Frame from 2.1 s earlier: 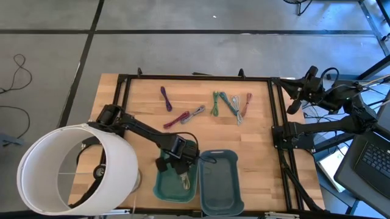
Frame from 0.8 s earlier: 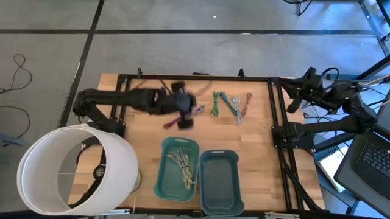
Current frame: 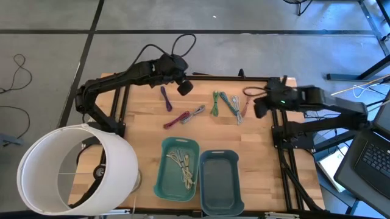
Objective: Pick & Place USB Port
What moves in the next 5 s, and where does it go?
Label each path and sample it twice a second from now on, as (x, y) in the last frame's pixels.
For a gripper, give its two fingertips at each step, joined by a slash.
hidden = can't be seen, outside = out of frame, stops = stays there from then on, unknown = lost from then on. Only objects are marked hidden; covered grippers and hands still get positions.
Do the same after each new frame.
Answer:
white coiled cable: (238, 110) (238, 110) (238, 110) (238, 110) (238, 110) (237, 110) (237, 109) (238, 106) (242, 91) (240, 74) (229, 73)
robot's left gripper: (184, 72)/(186, 74) (182, 69)/(183, 71) (181, 69)/(182, 71) (181, 69)/(182, 71) (181, 70)/(182, 71) (181, 70)/(182, 71) (182, 71)/(183, 72) (183, 72)/(183, 73) (183, 77)/(184, 78) (208, 73)/(207, 75) (220, 71)/(218, 77)
robot's right gripper: (253, 100)/(255, 99) (242, 96)/(244, 95) (237, 102)/(241, 100) (234, 104)/(242, 101) (234, 109)/(241, 107) (234, 109)/(239, 108) (236, 106)/(236, 106) (237, 104)/(237, 104) (241, 90)/(241, 90) (244, 67)/(244, 67) (230, 71)/(230, 71)

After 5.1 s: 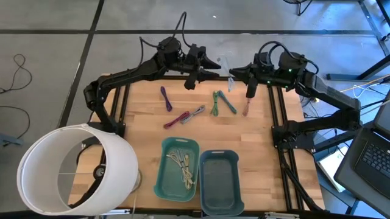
white coiled cable: (227, 73) (220, 73) (217, 73) (208, 83) (195, 99) (184, 118) (181, 148) (182, 159) (184, 164) (185, 167) (186, 161)
blue plastic bin: (221, 182) (221, 182) (221, 182) (221, 182) (221, 182) (221, 182) (221, 182) (221, 183) (221, 183) (223, 182) (228, 176)
robot's left gripper: (220, 69)/(219, 76) (221, 70)/(219, 79) (220, 77)/(220, 78) (219, 79)/(219, 79) (201, 98)/(201, 99) (179, 118)/(179, 118) (178, 137)/(178, 137) (184, 157)/(184, 157) (182, 160)/(182, 160) (183, 162)/(182, 162) (186, 157)/(182, 160)
robot's right gripper: (230, 70)/(230, 70) (220, 71)/(220, 71) (219, 70)/(219, 70) (225, 71)/(226, 66) (246, 76)/(250, 68) (252, 71)/(257, 63) (253, 72)/(259, 64) (253, 75)/(259, 67) (256, 81)/(261, 72) (261, 81)/(266, 72) (261, 80)/(267, 72)

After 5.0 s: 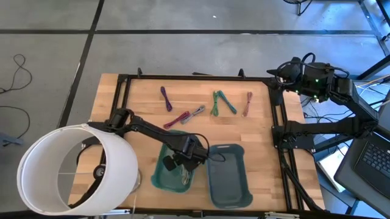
white coiled cable: (186, 161) (187, 158) (187, 157) (187, 157) (187, 157) (187, 158) (189, 162) (193, 165) stops
beige coiled cable: (186, 169) (186, 169) (186, 169) (186, 169) (186, 169) (186, 170) (189, 174) (193, 177) stops
green plastic bin: (175, 161) (175, 161) (175, 161) (175, 161) (176, 162) (176, 162) (178, 166) (182, 168) stops
robot's left gripper: (186, 157)/(182, 160) (191, 142)/(189, 144) (188, 103)/(188, 103) (165, 117)/(165, 117) (155, 136)/(155, 136) (159, 148)/(159, 148) (160, 154)/(160, 154) (162, 153)/(162, 153) (158, 117)/(158, 117) (170, 84)/(170, 84) (179, 83)/(182, 85)
robot's right gripper: (261, 80)/(267, 72) (261, 80)/(266, 72) (261, 80)/(267, 72) (262, 77)/(269, 70) (260, 71)/(266, 65) (258, 71)/(264, 64) (258, 72)/(264, 65) (258, 72)/(264, 65) (258, 72)/(264, 65) (257, 72)/(263, 66) (254, 76)/(260, 70)

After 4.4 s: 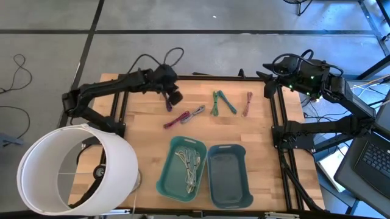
pink coiled cable: (247, 104) (247, 104) (247, 104) (247, 104) (247, 104) (247, 104) (247, 101) (243, 81) (236, 69) (223, 73) (211, 76)
robot's left gripper: (178, 88)/(178, 88) (172, 84)/(175, 86) (188, 79)/(191, 82) (190, 82)/(192, 85) (190, 82)/(192, 85) (192, 80)/(194, 83) (192, 79)/(194, 82) (199, 71)/(200, 73) (204, 74)/(202, 78) (205, 70)/(204, 76) (207, 72)/(205, 80)
robot's right gripper: (256, 72)/(263, 65) (255, 72)/(262, 65) (255, 92)/(263, 88) (246, 103)/(253, 103) (246, 103)/(253, 103) (242, 106)/(249, 106) (246, 102)/(247, 102) (240, 78)/(241, 78) (231, 70)/(231, 69) (212, 77)/(212, 76) (204, 79)/(204, 79)

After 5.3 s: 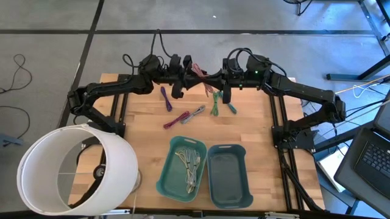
white coiled cable: (193, 165) (193, 165) (193, 165) (193, 165) (193, 165) (192, 171) (186, 175) stops
pink coiled cable: (203, 78) (200, 89) (196, 100) (184, 133) (180, 156) (182, 163) (184, 164) stops
blue plastic bin: (229, 176) (229, 176) (229, 176) (229, 176) (229, 176) (231, 176) (238, 176) stops
robot's left gripper: (207, 74)/(205, 79) (206, 78)/(205, 79) (199, 98)/(199, 99) (182, 128)/(182, 129) (183, 155)/(183, 155) (183, 160)/(184, 161) (185, 158)/(188, 161) (186, 151)/(190, 154) (178, 107)/(183, 110) (170, 90)/(175, 93) (182, 80)/(186, 83)
robot's right gripper: (203, 80)/(203, 79) (210, 81)/(210, 76) (238, 83)/(243, 74) (245, 81)/(250, 72) (246, 82)/(250, 73) (246, 83)/(250, 73) (246, 83)/(250, 73) (246, 83)/(250, 73) (246, 82)/(250, 73) (244, 77)/(250, 69) (222, 93)/(227, 87)

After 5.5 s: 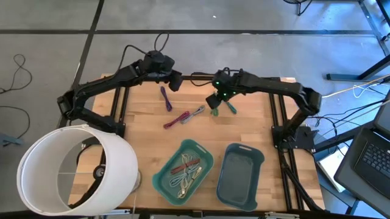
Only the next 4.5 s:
green coiled cable: (215, 104) (215, 104) (215, 104) (214, 104) (211, 100) (209, 89) (200, 82) (192, 76) stops
robot's left gripper: (182, 75)/(186, 78) (181, 73)/(184, 77) (181, 73)/(184, 77) (182, 73)/(185, 77) (183, 74)/(185, 77) (188, 71)/(190, 74) (194, 67)/(192, 74) (194, 68)/(192, 74) (193, 75)/(193, 76) (193, 81)/(193, 82)
robot's right gripper: (212, 101)/(218, 97) (213, 103)/(219, 101) (214, 103)/(220, 102) (211, 105)/(216, 105) (212, 105)/(213, 105) (212, 86)/(212, 86) (207, 69)/(207, 69) (194, 76)/(194, 76) (193, 77)/(193, 77) (216, 77)/(220, 69)

